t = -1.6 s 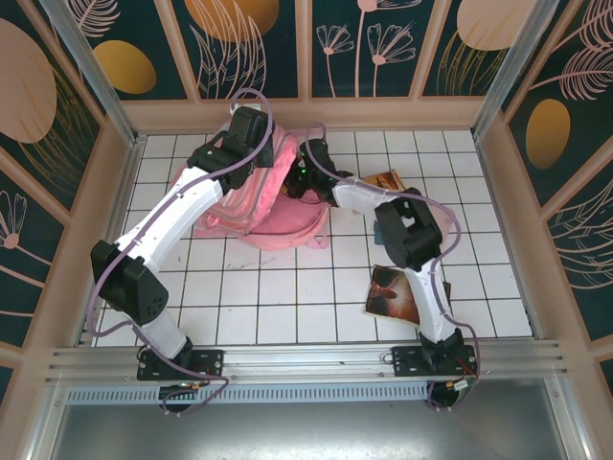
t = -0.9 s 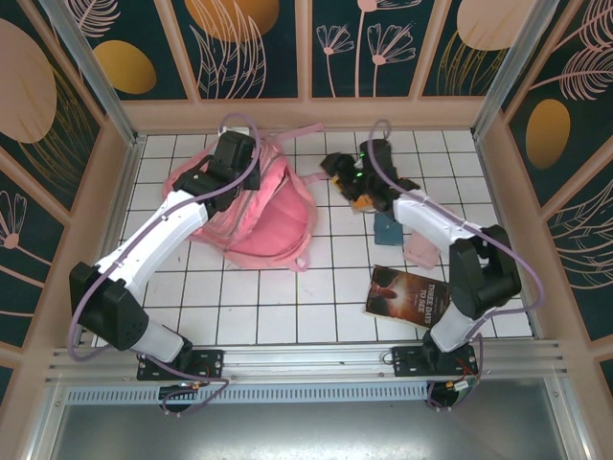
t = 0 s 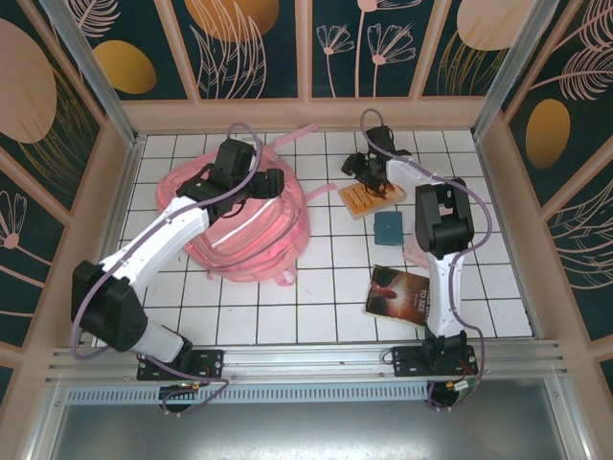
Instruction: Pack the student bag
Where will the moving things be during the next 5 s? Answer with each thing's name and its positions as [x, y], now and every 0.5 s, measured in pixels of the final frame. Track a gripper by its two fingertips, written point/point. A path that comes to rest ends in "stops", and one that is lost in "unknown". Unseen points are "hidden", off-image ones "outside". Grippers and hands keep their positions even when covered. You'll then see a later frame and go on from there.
orange paperback book: [372, 195] [360, 209] [351, 218] [348, 218] [346, 215] [342, 191] [329, 176] [317, 159] [304, 144] [291, 129] [304, 140]
robot's left gripper: [249, 177]/[277, 178] [281, 182]/[303, 180] [323, 197]/[337, 195] [327, 215]/[339, 213] [327, 215]/[334, 214] [310, 185]/[330, 179] [309, 176]/[326, 168] [314, 161]/[317, 159] [292, 130]/[295, 127] [286, 130]/[287, 125] [273, 158]/[284, 137]
robot's right gripper: [346, 171]/[360, 180] [337, 203]/[353, 211] [363, 209]/[375, 218] [359, 217]/[366, 223] [363, 212]/[363, 212] [364, 190]/[365, 190] [346, 174]/[346, 174] [346, 161]/[354, 171] [322, 156]/[326, 178] [311, 135]/[309, 153] [313, 151]/[313, 156]

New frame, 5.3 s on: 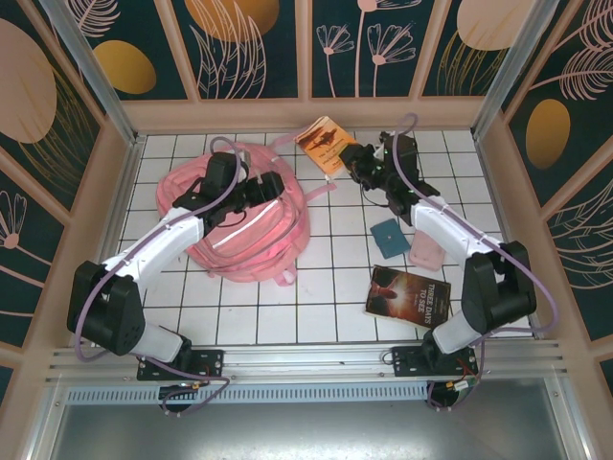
pink backpack: [235, 211] [235, 211] [234, 210] [237, 205] [242, 197] [246, 197] [247, 198] [246, 198] [247, 200] [244, 206] [232, 209]
orange paperback book: [327, 147] [336, 164] [336, 156] [328, 165] [313, 186] [279, 180] hidden hidden hidden hidden hidden
robot's left gripper: [255, 192]/[279, 183] [252, 217]/[277, 224] [255, 226]/[271, 233] [256, 213]/[259, 214] [254, 165]/[255, 166] [252, 156]/[254, 157] [249, 157]/[250, 157] [249, 157]/[252, 158] [249, 157]/[251, 157] [258, 193]/[261, 194] [231, 201]/[251, 203]
robot's right gripper: [339, 153]/[341, 157] [347, 170]/[349, 174] [348, 160]/[351, 164] [348, 164]/[351, 168] [333, 191]/[336, 195] [283, 182]/[286, 185] [258, 161]/[263, 168] [264, 170]/[277, 184] [300, 189]/[313, 202] [370, 221]/[390, 236] [384, 257]/[404, 273]

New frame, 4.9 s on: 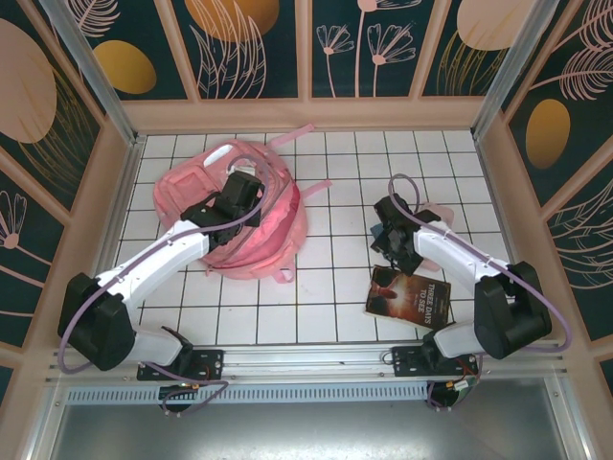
dark book Three Days to See: [408, 297] [398, 294] [356, 279] [346, 275] [350, 262] [350, 257] [349, 257] [349, 257] [347, 258] [344, 254] [343, 243]
small blue wallet: [390, 239] hidden [390, 237] [390, 237] hidden hidden [392, 222] stops
robot's left gripper: [238, 201]/[249, 202] [222, 190]/[255, 190] [246, 187]/[276, 186] [293, 192]/[313, 196] [323, 211]/[335, 214] [327, 224]/[339, 228] [327, 234]/[338, 238] [329, 236]/[340, 240] [329, 241]/[337, 244] [332, 240]/[339, 243] [313, 228]/[326, 231]
robot's right gripper: [384, 250]/[404, 265] [373, 271]/[392, 286] [323, 253]/[341, 260] [367, 263]/[379, 272] [370, 241]/[379, 248] [374, 223]/[390, 235] [370, 257]/[382, 274] [368, 266]/[375, 275] [365, 266]/[373, 274] [350, 251]/[357, 257] [344, 239]/[349, 243]

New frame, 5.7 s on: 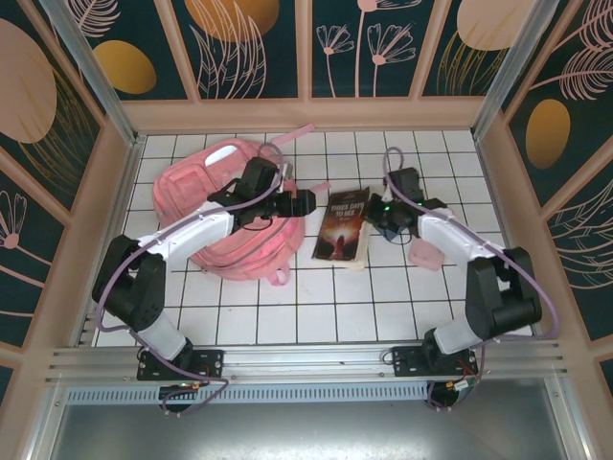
dark book Three Days to See: [343, 227] [329, 201] [312, 189] [304, 178] [284, 149] [276, 134] [295, 145] [323, 162] [335, 170] [332, 174] [325, 179]
robot's left gripper: [288, 204]/[313, 202] [283, 184]/[303, 179] [290, 181]/[304, 176] [293, 176]/[294, 175] [261, 143]/[262, 142] [256, 136]/[257, 135] [250, 160]/[259, 147] [249, 194]/[276, 193] [245, 221]/[266, 231] [255, 223]/[261, 227] [241, 189]/[243, 190]
robot's right gripper: [363, 215]/[363, 215] [348, 179]/[349, 179] [334, 179]/[335, 179] [333, 165]/[341, 171] [305, 171]/[314, 188] [299, 147]/[298, 160] [308, 157]/[309, 159] [347, 171]/[348, 173] [349, 178]/[350, 180] [350, 178]/[351, 180] [358, 181]/[360, 183]

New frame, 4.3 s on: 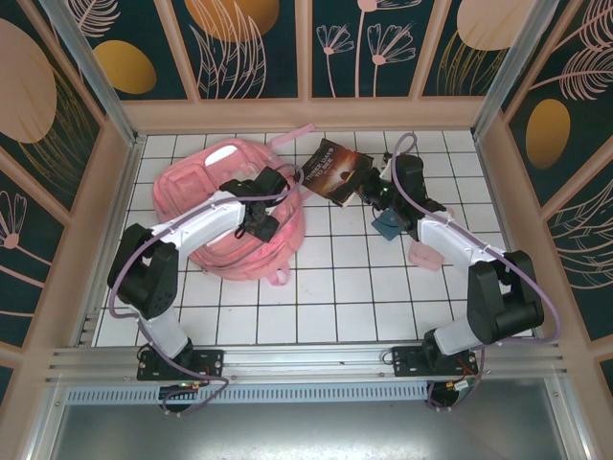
pink backpack: [231, 209] [233, 205] [235, 201] [240, 197] [243, 196] [245, 196] [246, 198] [247, 198] [251, 198] [255, 198] [260, 198]
dark book Three Days to See: [335, 172] [328, 177] [321, 182] [283, 194] [262, 186] hidden hidden hidden hidden hidden hidden
robot's left gripper: [248, 222]/[265, 232] [247, 202]/[249, 203] [243, 175]/[245, 175] [251, 162]/[253, 163] [252, 162]/[254, 162] [252, 161]/[253, 161] [253, 161]/[254, 161] [257, 162]/[259, 163] [266, 167]/[267, 167] [284, 175]/[285, 175] [300, 182]/[302, 182]
robot's right gripper: [349, 178]/[350, 180] [354, 180]/[356, 181] [336, 190]/[338, 191] [299, 206]/[301, 207] [269, 176]/[270, 178] [256, 169]/[265, 181] [276, 184]/[282, 194] [280, 186]/[286, 192] [281, 190]/[283, 192] [312, 195]/[319, 203] [326, 188]/[340, 196]

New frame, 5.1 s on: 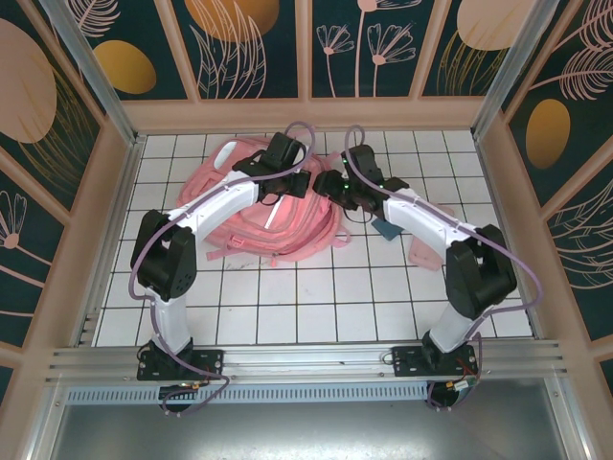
robot's left gripper: [300, 182]/[302, 182] [299, 184]/[303, 185] [265, 188]/[288, 190] [224, 231]/[247, 223] [216, 241]/[235, 227] [225, 246]/[239, 232] [236, 253]/[246, 240] [248, 251]/[252, 242] [253, 248]/[253, 247] [258, 241]/[259, 241] [251, 240]/[252, 240]
robot's right gripper: [319, 186]/[332, 193] [332, 195]/[336, 197] [341, 187]/[350, 190] [289, 242]/[305, 240] [275, 269]/[288, 267] [275, 259]/[285, 260] [281, 257]/[282, 257] [275, 261]/[275, 261] [292, 258]/[292, 258] [319, 238]/[319, 238] [301, 260]/[301, 260]

